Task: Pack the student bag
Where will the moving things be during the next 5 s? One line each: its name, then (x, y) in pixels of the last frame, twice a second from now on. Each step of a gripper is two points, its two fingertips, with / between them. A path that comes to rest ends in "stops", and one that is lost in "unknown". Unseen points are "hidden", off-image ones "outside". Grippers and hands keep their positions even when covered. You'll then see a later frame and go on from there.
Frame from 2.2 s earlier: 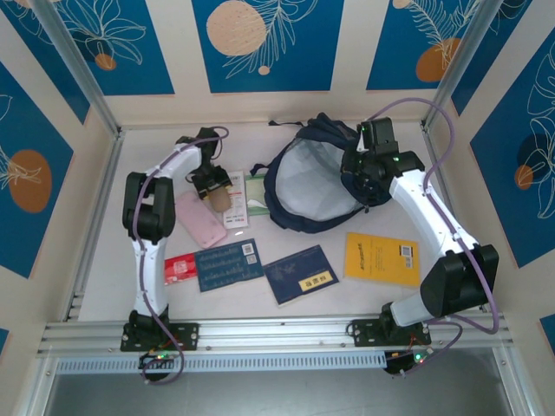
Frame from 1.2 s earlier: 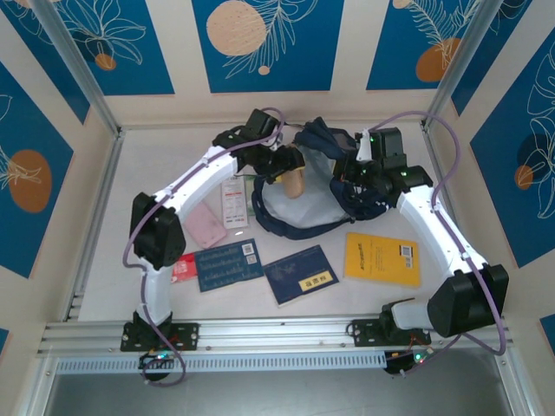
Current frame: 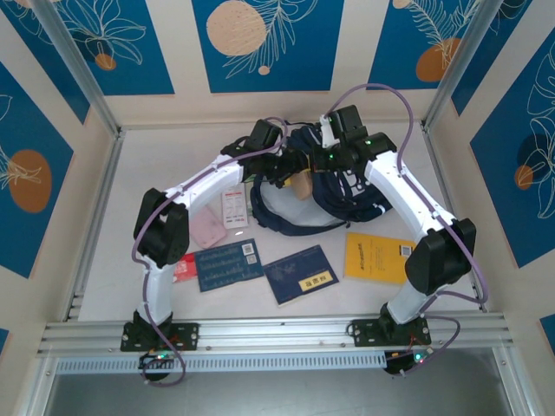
navy backpack: (321, 183) (324, 183) (327, 183) (330, 183) (331, 185) (332, 188) stops
pink pencil case: (199, 219) (199, 219) (199, 219) (199, 219) (199, 219) (199, 219) (199, 219) (199, 219) (199, 219) (217, 210) (238, 201)
robot's left gripper: (297, 180)/(310, 170) (300, 181)/(312, 172) (331, 176)/(350, 160) (314, 181)/(336, 165) (246, 179)/(270, 162) (182, 215)/(206, 195) (175, 224)/(199, 206) (184, 224)/(207, 206) (187, 225)/(206, 209) (190, 214)/(209, 197) (227, 202)/(248, 187)
robot's right gripper: (314, 161)/(314, 161) (325, 146)/(325, 147) (325, 137)/(325, 137) (331, 142)/(332, 142) (317, 157)/(317, 157) (308, 169)/(311, 169) (297, 169)/(325, 168) (300, 179)/(328, 178) (300, 178)/(326, 178) (288, 184)/(311, 183) (255, 212)/(272, 213)

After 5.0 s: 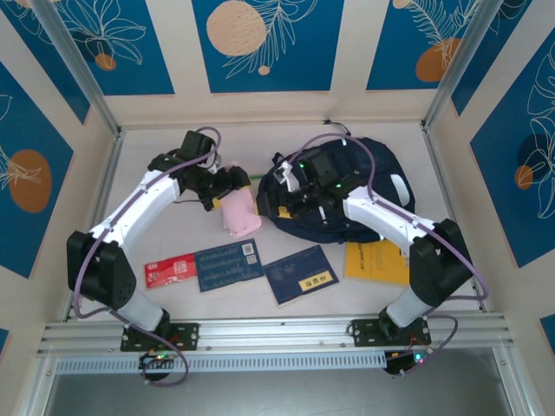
pink pencil case: (238, 201) (245, 203) (260, 193) (268, 177) (269, 166) (266, 163) (261, 165) (248, 172) (235, 180) stops
robot's left gripper: (225, 201)/(246, 187) (233, 205)/(255, 190) (226, 199)/(250, 182) (244, 205)/(257, 184) (249, 185)/(254, 170) (251, 174)/(253, 166) (247, 174)/(248, 167) (219, 176)/(221, 169) (215, 188)/(219, 182) stops
robot's right gripper: (256, 211)/(273, 212) (249, 211)/(256, 213) (263, 204)/(267, 207) (269, 180)/(272, 186) (267, 172)/(268, 179) (263, 168)/(263, 175) (263, 167)/(265, 182) (296, 167)/(311, 181) (291, 189)/(321, 185) (296, 194)/(320, 185) (309, 183)/(310, 183)

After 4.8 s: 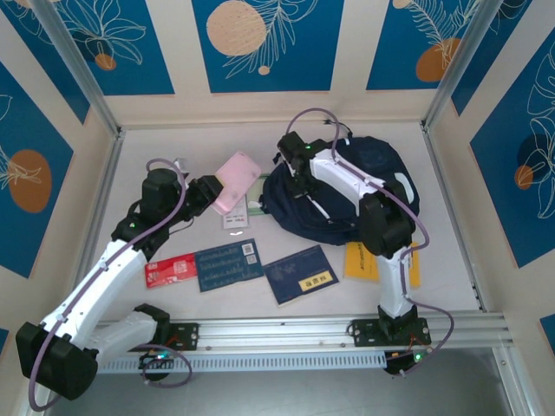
navy backpack: (340, 191) (338, 192) (332, 189) (330, 188) (328, 188) (324, 189) (322, 191) (332, 188) (341, 180) (354, 173) (364, 170)
pink pencil case: (234, 183) (242, 180) (273, 187) (300, 187) (321, 185) (318, 179) hidden hidden hidden hidden hidden
robot's left gripper: (216, 189)/(221, 183) (223, 184)/(229, 179) (255, 189)/(260, 184) (292, 182)/(296, 177) (314, 187)/(319, 182) (306, 177)/(311, 172) (327, 179)/(337, 171) (313, 181)/(328, 166) (265, 178)/(284, 163) (235, 205)/(259, 194) (213, 241)/(241, 236)
robot's right gripper: (304, 191)/(305, 191) (333, 170)/(333, 170) (346, 161)/(347, 161) (348, 158)/(348, 158) (347, 158)/(347, 157) (342, 159)/(342, 159) (332, 161)/(332, 161) (340, 153)/(340, 153) (342, 154)/(343, 154) (344, 160)/(348, 157) (304, 178)/(314, 169)

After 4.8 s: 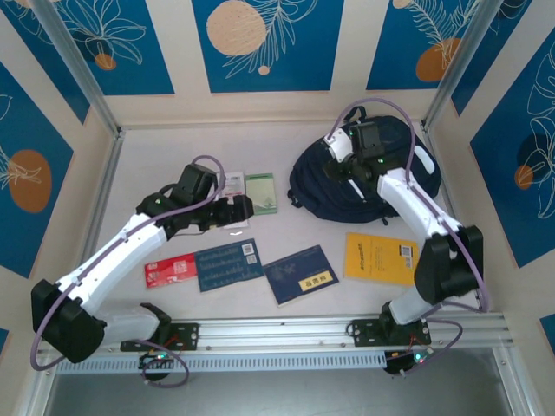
navy book with yellow label: (300, 275) (300, 275) (300, 275) (300, 272) (300, 266) (292, 257) (300, 251) (289, 222) (292, 225) (295, 228) (300, 226)
robot's left gripper: (222, 218)/(249, 211) (228, 264)/(252, 262) (266, 261)/(289, 266) (285, 254)/(305, 261) (285, 253)/(304, 257) (286, 254)/(303, 252) (296, 247)/(298, 246) (284, 218)/(285, 219) (275, 217)/(276, 218) (286, 220)/(287, 221) (291, 226)/(291, 227)
robot's right gripper: (329, 167)/(340, 158) (300, 222)/(305, 218) (330, 277)/(335, 278) (325, 295)/(328, 297) (322, 281)/(324, 283) (315, 251)/(317, 254) (315, 244)/(320, 248) (318, 216)/(332, 220) (314, 221)/(321, 211) (309, 221)/(316, 212) (312, 222)/(312, 221)

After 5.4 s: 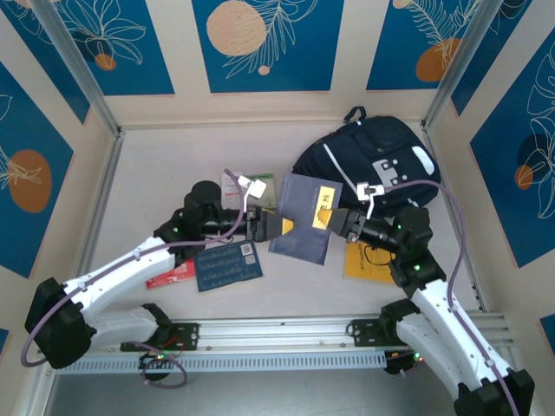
navy book with yellow label: (305, 218) (308, 200) (311, 187) (314, 185) (311, 187) (279, 183) (264, 192) (274, 201) (277, 200) stops
robot's left gripper: (285, 220)/(291, 224) (275, 210)/(281, 207) (284, 205)/(287, 200) (297, 202)/(299, 200) (303, 202)/(304, 202) (270, 193)/(272, 193) (256, 204)/(257, 203) (264, 207)/(265, 206) stops
robot's right gripper: (320, 212)/(320, 212) (322, 197)/(322, 197) (325, 190)/(325, 191) (328, 191)/(327, 192) (332, 192)/(332, 193) (343, 201)/(352, 210) (321, 174)/(345, 175) (325, 171)/(353, 164) (330, 179)/(352, 174) (325, 183)/(347, 174) (325, 189)/(345, 180)

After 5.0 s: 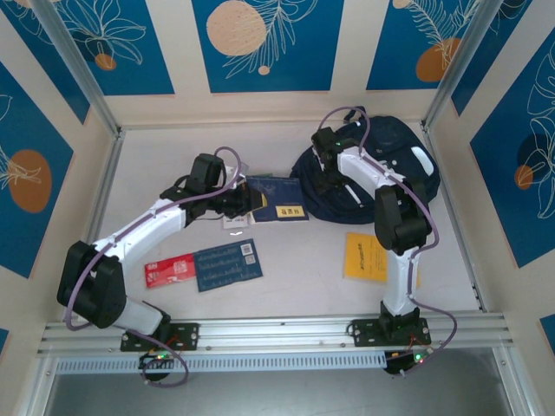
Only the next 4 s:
navy backpack: (364, 170) (366, 169) (354, 177) (347, 178) (343, 177) (342, 176) (341, 174) (342, 174) (345, 177)
navy book with yellow label: (278, 199) (271, 198) (268, 192) (285, 182) (304, 175) (325, 171) (342, 167) hidden hidden
robot's left gripper: (264, 204)/(265, 203) (258, 203)/(259, 203) (256, 197)/(257, 196) (268, 177)/(270, 176) (300, 177)/(302, 176) (340, 173)/(341, 172) (361, 180)/(370, 171) (333, 190)/(348, 179) (292, 195)/(310, 188)
robot's right gripper: (325, 189)/(344, 180) (334, 183)/(338, 181) (345, 164)/(346, 164) (357, 153)/(357, 154) (355, 146)/(355, 146) (348, 144)/(348, 144) (340, 143)/(340, 143) (353, 145)/(353, 145) (357, 148)/(357, 148)

